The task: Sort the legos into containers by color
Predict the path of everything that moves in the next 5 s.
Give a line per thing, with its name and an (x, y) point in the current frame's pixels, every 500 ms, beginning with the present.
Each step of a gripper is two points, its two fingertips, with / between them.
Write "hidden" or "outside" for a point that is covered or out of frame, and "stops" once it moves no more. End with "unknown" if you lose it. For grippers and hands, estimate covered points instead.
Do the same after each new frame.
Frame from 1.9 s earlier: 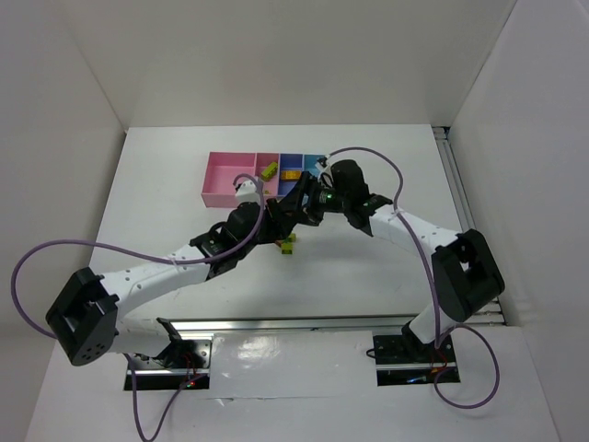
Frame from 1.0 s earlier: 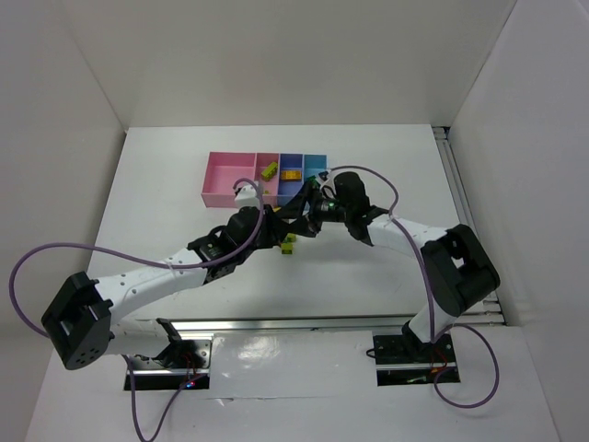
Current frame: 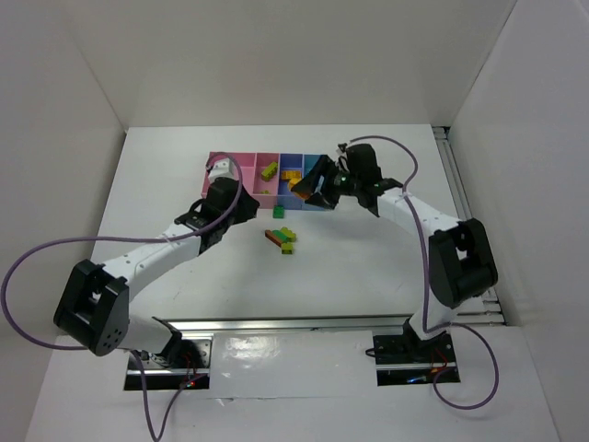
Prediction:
lime lego brick: hidden (248, 215) (253, 214) (264, 210) (247, 236) (239, 252) (240, 254) (240, 254) (238, 256) (238, 253) (234, 246)
flat green lego plate: hidden hidden hidden (268, 210) (251, 234) (244, 250) (246, 251) (246, 252) (243, 255) (243, 252) (237, 246)
robot's left gripper: (245, 207)/(253, 206) (245, 208)/(252, 207) (255, 206)/(259, 207) (269, 200)/(273, 199) (234, 246)/(243, 246) (236, 240)/(261, 241) (215, 253)/(239, 248) (193, 228)/(213, 216) (183, 230)/(201, 216) (184, 233)/(203, 219) (188, 233)/(206, 220)
robot's right gripper: (293, 189)/(306, 200) (283, 175)/(299, 186) (292, 178)/(305, 185) (298, 196)/(314, 199) (313, 207)/(332, 212) (313, 210)/(333, 215) (311, 213)/(331, 217) (250, 239)/(272, 232) (232, 267)/(253, 256) (235, 261)/(255, 251) (231, 252)/(248, 244)

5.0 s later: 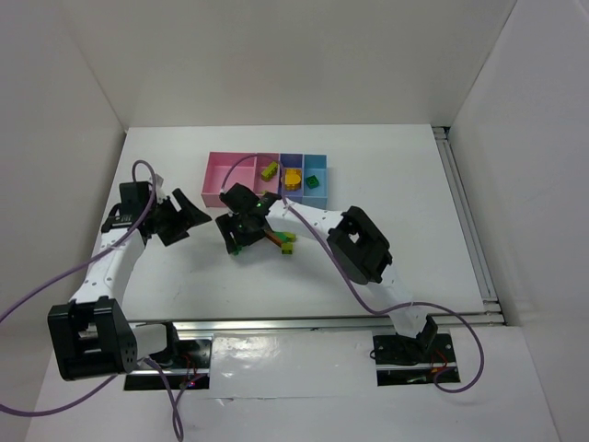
lime lego brick: (234, 246) (246, 258) (248, 250) (246, 250) (246, 247) (245, 232) (245, 222) (246, 220) (245, 219) (242, 212) (232, 171)
flat green lego plate: (237, 246) hidden hidden hidden hidden (252, 222) (253, 217) (253, 216) (252, 215) (270, 212) (290, 178)
robot's left gripper: (188, 233)/(206, 220) (207, 249)/(223, 235) (237, 255)/(243, 240) (246, 253)/(250, 243) (251, 248)/(252, 246) (249, 230)/(250, 228) (250, 217)/(250, 215) (252, 218)/(252, 217) (251, 216)/(251, 215) (246, 211)/(246, 210) (232, 169)/(235, 167)
robot's right gripper: (231, 252)/(248, 244) (246, 264)/(262, 253) (250, 255)/(263, 244) (248, 256)/(260, 245) (248, 252)/(261, 242) (275, 211)/(286, 210) (260, 205)/(265, 210) (253, 207)/(255, 211) (250, 208)/(252, 210) (271, 204)/(274, 206) (289, 173)/(297, 175)

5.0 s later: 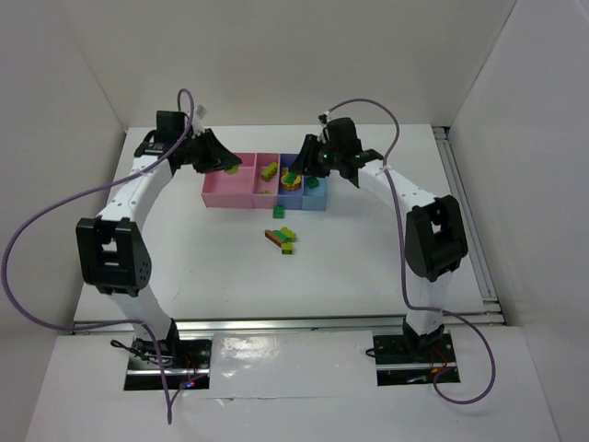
lime lego brick: (231, 168) (226, 184) (242, 177) (266, 173) (272, 175) (274, 177) (275, 178) (275, 178) hidden hidden (279, 178)
flat green lego plate: (291, 176) (313, 182) (318, 186) (323, 191) (323, 191) (323, 191) (323, 191) (323, 191) hidden hidden hidden
small square lime lego: (287, 248) (287, 248) (287, 248) (287, 248) (287, 248) (287, 248) (287, 248) (284, 235) (277, 208) (278, 188) (280, 188)
robot's left gripper: (231, 167)/(235, 165) (223, 182)/(227, 181) (236, 174)/(241, 173) (261, 168)/(269, 167) (252, 174)/(269, 172) (220, 212)/(236, 208) (218, 213)/(234, 209) (215, 211)/(231, 207) (211, 213)/(227, 209) (198, 210)/(215, 205) (198, 213)/(215, 207)
robot's right gripper: (291, 170)/(299, 172) (312, 175)/(322, 176) (309, 173)/(328, 176) (309, 167)/(332, 170) (290, 210)/(311, 207) (279, 234)/(302, 227) (280, 256)/(303, 252) (278, 244)/(290, 242) (264, 206)/(276, 204) (262, 177)/(283, 176) (291, 205)/(293, 205)

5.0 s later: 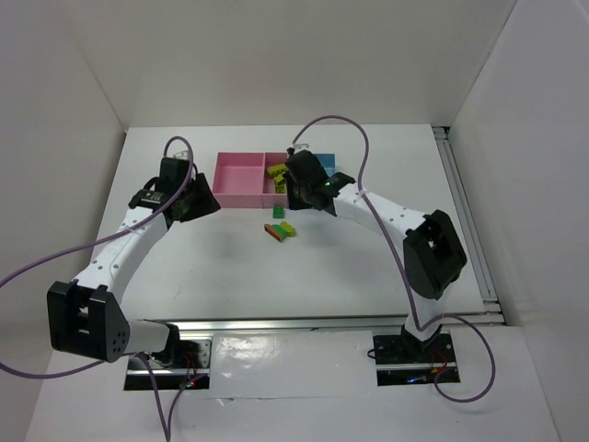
small square green lego: (278, 212) (278, 212) hidden hidden hidden (318, 185) hidden hidden hidden hidden hidden
robot's left gripper: (198, 212)/(215, 207) (204, 214)/(216, 210) (204, 216)/(216, 212) (202, 216)/(214, 212) (208, 223)/(221, 219) (208, 224)/(224, 218) (208, 226)/(223, 221) (211, 226)/(226, 222) (227, 232)/(245, 224) (248, 235)/(265, 226) (258, 240)/(270, 232)
robot's right gripper: (291, 202)/(293, 202) (282, 227)/(298, 222) (267, 219)/(289, 217) (272, 216)/(282, 215) (311, 171)/(322, 171) (312, 168)/(332, 170) (301, 218)/(309, 215) (273, 230)/(295, 220) (276, 237)/(290, 229) (276, 238)/(289, 230) (271, 234)/(284, 226)

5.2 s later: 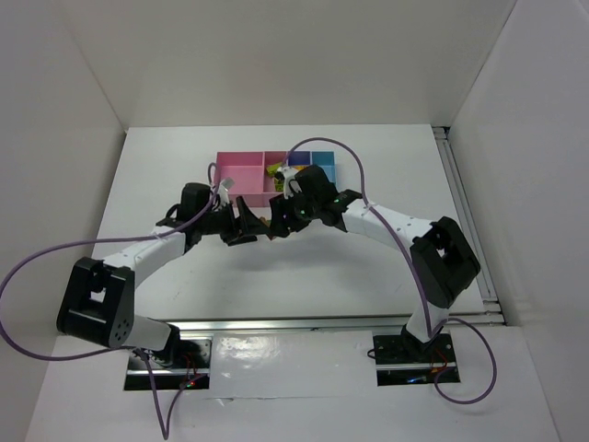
flat brown lego plate: (266, 228) (262, 232) (262, 233) (259, 222) (257, 216) (255, 217) (252, 215) (245, 210) stops
green lego brick: hidden (268, 229) hidden (264, 213) (263, 215) (262, 217) (259, 215) (251, 209) stops
stepped lime lego: hidden hidden hidden (272, 211) (272, 216) (271, 218) (273, 215) (277, 199) (275, 177) (274, 181) (274, 181)
robot's left gripper: (257, 238)/(268, 231) (250, 230)/(262, 221) (259, 231)/(269, 224) (260, 219)/(263, 216) (256, 212)/(258, 210) (259, 211)/(260, 209) (257, 208)/(258, 207) (247, 204)/(248, 202) (241, 202)/(243, 199) stops
robot's right gripper: (269, 233)/(282, 226) (266, 236)/(278, 229) (266, 237)/(278, 229) (262, 232)/(279, 222) (273, 211)/(283, 204) (268, 217)/(276, 213) (268, 214)/(272, 213) (273, 188)/(279, 188) (267, 171)/(286, 171) (265, 190)/(279, 187) (258, 208)/(264, 206)

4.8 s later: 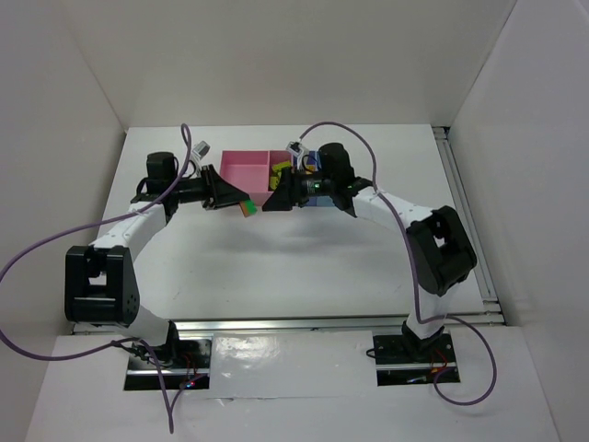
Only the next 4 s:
flat brown lego plate: (244, 208) (243, 206) (242, 205) (244, 209) (243, 210) (243, 203) (243, 172) (244, 187) (245, 190)
green lego brick: (250, 206) (249, 205) (248, 204) (251, 208) (253, 210) (285, 197) (323, 176) (331, 175) (333, 175)
robot's left gripper: (244, 200)/(246, 199) (245, 199)/(246, 197) (244, 197)/(245, 196) (246, 200)/(247, 199) (246, 203)/(247, 201) (243, 195)/(245, 193) (239, 168)/(244, 165) (233, 155)/(253, 147) (208, 169)/(231, 166)
robot's right gripper: (262, 207)/(271, 204) (252, 211)/(256, 209) (250, 208)/(251, 209) (246, 207)/(247, 208) (248, 207)/(250, 208) (279, 193)/(286, 195) (318, 168)/(327, 170) (317, 162)/(343, 168) (383, 175)/(412, 189)

